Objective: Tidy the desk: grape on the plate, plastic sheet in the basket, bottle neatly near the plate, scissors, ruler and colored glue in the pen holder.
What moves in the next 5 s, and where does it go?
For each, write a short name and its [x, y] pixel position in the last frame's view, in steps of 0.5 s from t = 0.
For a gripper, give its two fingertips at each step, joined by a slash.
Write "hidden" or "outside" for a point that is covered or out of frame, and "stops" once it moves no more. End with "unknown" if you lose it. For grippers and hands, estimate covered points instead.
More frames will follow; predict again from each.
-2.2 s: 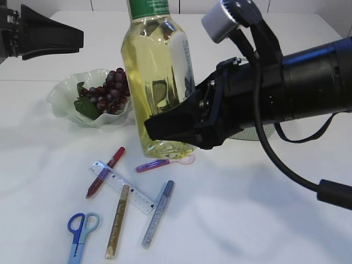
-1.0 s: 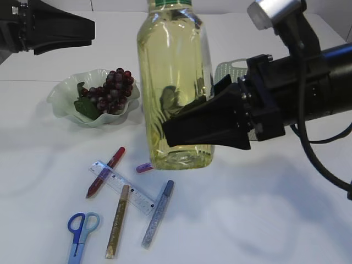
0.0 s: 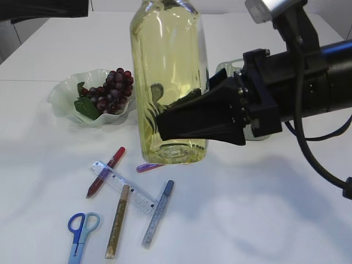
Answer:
bottle of yellow liquid: [169, 73] [170, 71] [170, 69] [170, 68] [170, 68] [170, 87] [162, 58] stops
robot's left gripper: [83, 6]/[83, 1] [81, 27]/[84, 26] [76, 9]/[76, 6] [96, 45]/[98, 42] [103, 47]/[105, 41] [96, 33]/[97, 27] [111, 32]/[112, 21] [127, 35]/[129, 19] [127, 34]/[129, 21] [132, 46]/[134, 36] [141, 49]/[144, 39]
robot's right gripper: [160, 124]/[166, 109] [159, 119]/[166, 105] [159, 119]/[166, 105] [159, 118]/[165, 104] [159, 119]/[165, 104] [161, 131]/[168, 119] [152, 100]/[159, 91] stops

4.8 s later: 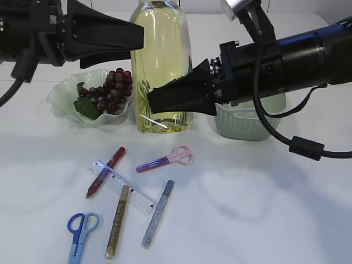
bottle of yellow liquid: [161, 58] [161, 59] [163, 60] [166, 65] [165, 66] [165, 67] [165, 67] [167, 65] [168, 65] [168, 72] [167, 71]
robot's left gripper: [138, 48]/[141, 38] [142, 47]/[146, 37] [153, 52]/[158, 38] [161, 57]/[165, 44] [162, 57]/[166, 45] [163, 59]/[167, 44] [167, 63]/[172, 48] [172, 59]/[177, 45] [175, 60]/[182, 46] [180, 66]/[186, 52] [179, 64]/[183, 52]
robot's right gripper: [151, 100]/[159, 92] [151, 100]/[159, 92] [152, 103]/[159, 95] [154, 107]/[162, 99] [154, 108]/[162, 100] [154, 108]/[162, 100] [155, 110]/[162, 101] [157, 109]/[164, 100] [157, 108]/[165, 101] [158, 113]/[166, 104] [158, 111]/[166, 104]

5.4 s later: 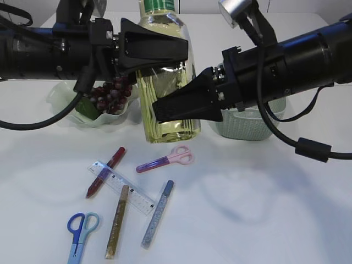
bottle of yellow liquid: [166, 70] [165, 71] [161, 76] [151, 73] [132, 74] [123, 76] [116, 78] [93, 86] [49, 101] [20, 102] [23, 96]
robot's left gripper: [178, 63]/[182, 51] [177, 62]/[181, 51] [175, 68]/[178, 57] [166, 64]/[168, 53] [143, 69]/[148, 60] [143, 74]/[148, 66] [140, 64]/[146, 59] [114, 84]/[122, 84] [63, 102]/[79, 104] [17, 102]/[42, 104] [6, 79]/[33, 80]
robot's right gripper: [156, 112]/[166, 103] [155, 112]/[167, 104] [149, 114]/[165, 110] [147, 112]/[164, 109] [147, 123]/[161, 117] [189, 149]/[204, 137] [256, 151]/[278, 136] [283, 150]/[305, 131] [283, 150]/[305, 131] [283, 150]/[306, 131] [286, 149]/[308, 130]

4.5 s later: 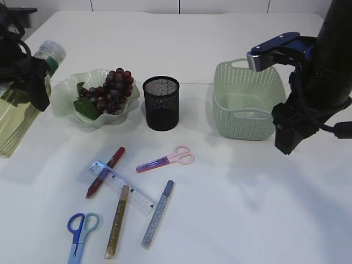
bottle of yellow liquid: [20, 102] [23, 96] [26, 90] [26, 82] [30, 79] [34, 80] [44, 93] [57, 109] [61, 114] [65, 116] [66, 117]
robot's left gripper: [17, 103]/[42, 105] [6, 80]/[33, 81] [23, 97]/[47, 96] [20, 74]/[44, 71] [26, 77]/[49, 75] [31, 72]/[54, 72] [40, 77]/[62, 79] [57, 103]/[77, 107] [61, 105]/[81, 108] [63, 109]/[82, 111] [63, 109]/[83, 111]
robot's right gripper: [283, 150]/[306, 131] [286, 149]/[308, 130] [289, 148]/[311, 128] [278, 128]/[306, 113] [292, 106]/[326, 92] [304, 105]/[339, 90] [301, 110]/[336, 94] [301, 110]/[335, 92] stops

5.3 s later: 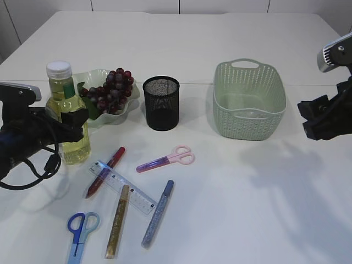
robot's left gripper: [66, 109]/[86, 112] [65, 109]/[87, 112] [64, 110]/[87, 114] [61, 109]/[85, 112] [57, 92]/[83, 95] [46, 72]/[73, 76] [18, 59]/[47, 61] outside/[28, 45] outside outside outside/[0, 85]
robot's right gripper: [302, 109]/[336, 91] [302, 109]/[337, 91] [305, 108]/[339, 90] [305, 108]/[339, 90] [305, 108]/[340, 90] [319, 106]/outside [345, 108]/outside outside outside [317, 222]/outside [307, 223]/[346, 220]

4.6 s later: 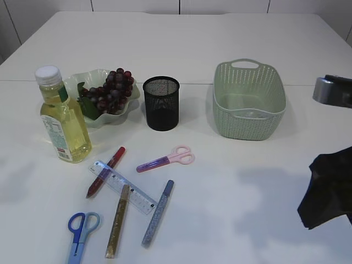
robot's left gripper: outside outside/[5, 93] outside/[23, 125] [41, 117]/[69, 126] [53, 118]/[81, 125] [55, 119]/[83, 125] [58, 155]/[86, 161] [56, 222]/[91, 222] [41, 231]/[75, 232] [52, 241]/[82, 242] [49, 242]/[76, 241]
robot's right gripper: [309, 223]/[349, 220] [315, 221]/outside outside outside outside [334, 218]/outside [309, 216]/[332, 210] [315, 221]/[343, 214] [313, 225]/[341, 219] [311, 225]/[340, 219] [309, 226]/[338, 220]

